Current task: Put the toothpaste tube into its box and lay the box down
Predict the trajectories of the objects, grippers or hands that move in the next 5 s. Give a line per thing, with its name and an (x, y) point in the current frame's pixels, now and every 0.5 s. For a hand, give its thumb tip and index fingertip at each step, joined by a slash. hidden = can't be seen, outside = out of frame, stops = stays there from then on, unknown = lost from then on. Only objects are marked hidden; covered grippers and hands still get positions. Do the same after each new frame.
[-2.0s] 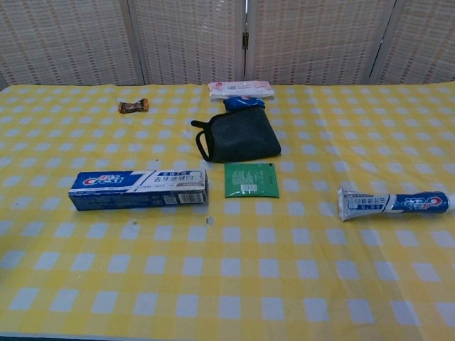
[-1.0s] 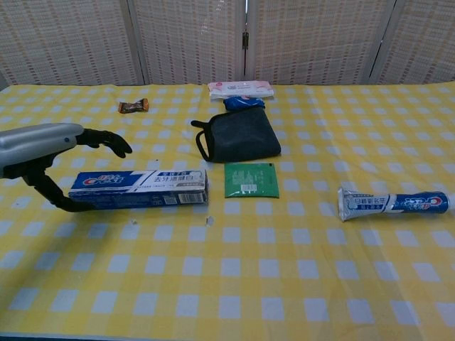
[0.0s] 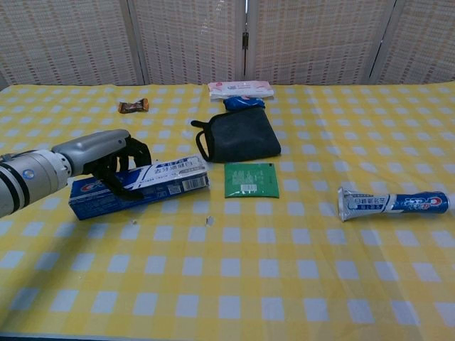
blue and white toothpaste box: (139, 188) (139, 176) (118, 176) (109, 172) (110, 170) (103, 166) (102, 163) (119, 165) (159, 148) (173, 141) (183, 139)
blue and white toothpaste tube: (396, 203) (396, 203) (396, 203) (395, 203) (392, 202) (384, 182) (369, 114) (354, 38) (345, 4) (331, 0) (314, 3)
left robot hand: (143, 196)/(150, 164) (144, 188)/(149, 151) (122, 194)/(132, 147) (113, 190)/(121, 144) (113, 186)/(122, 141) (107, 181)/(115, 137) (106, 178)/(111, 132) (122, 179)/(125, 132) (162, 163)/(159, 116) (176, 158)/(171, 111) (183, 158)/(178, 109)
right robot hand: outside (454, 192)/(417, 135) (405, 212)/(361, 168) (393, 211)/(361, 179) (381, 218)/(358, 191) (364, 186)/(354, 159) (358, 101)/(362, 60) (364, 17)/(374, 5) (369, 0)/(377, 0) (356, 0)/(363, 0) (339, 0)/(345, 0)

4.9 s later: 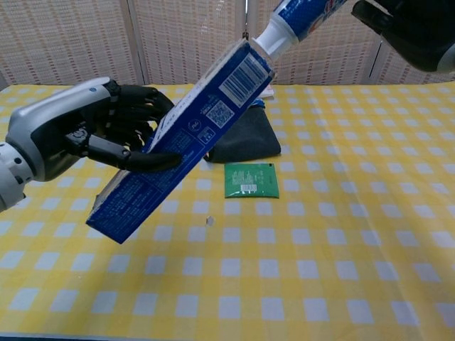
blue and white toothpaste box: (181, 141) (191, 133) (200, 125) (211, 124) (214, 117) (208, 108) (169, 65) (152, 49) (153, 46) (144, 36) (153, 47)
blue and white toothpaste tube: (318, 0) (301, 14) (287, 27) (267, 50) (253, 51) (248, 41) hidden hidden hidden hidden hidden
left robot hand: (181, 159)/(176, 110) (191, 151)/(184, 104) (199, 145)/(191, 97) (210, 149)/(199, 97) (213, 147)/(200, 92) (206, 138)/(193, 83) (175, 77)/(153, 28) (161, 57)/(134, 5) (164, 54)/(131, 0) (155, 43)/(121, 0) (163, 57)/(130, 0)
right robot hand: (341, 0)/(348, 0) (328, 0)/(333, 0) (316, 0)/(314, 0) (292, 0)/(287, 0) (267, 0)/(263, 0) (282, 0)/(267, 0) (339, 0)/(293, 0) (372, 0)/(320, 0) (391, 0)/(341, 0) stops

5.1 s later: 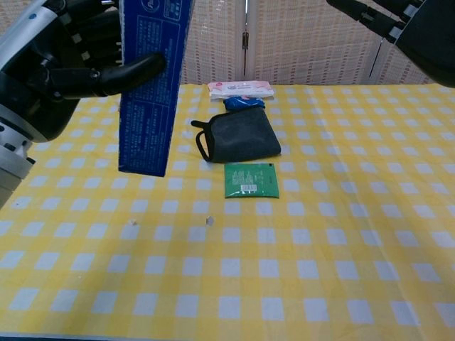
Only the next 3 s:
blue and white toothpaste box: (155, 49) (158, 60) (163, 71) (180, 156) (149, 205) (131, 215) (131, 215)
left robot hand: (165, 60)/(132, 0) (168, 71)/(135, 8) (171, 83)/(139, 14) (170, 192)/(168, 125) (141, 226)/(155, 180) (125, 234)/(160, 168) outside
right robot hand: (395, 0)/(345, 0) (395, 0)/(346, 0) (398, 0)/(348, 0) (384, 4)/(341, 0) (411, 135)/(377, 58) (424, 166)/(381, 93) outside

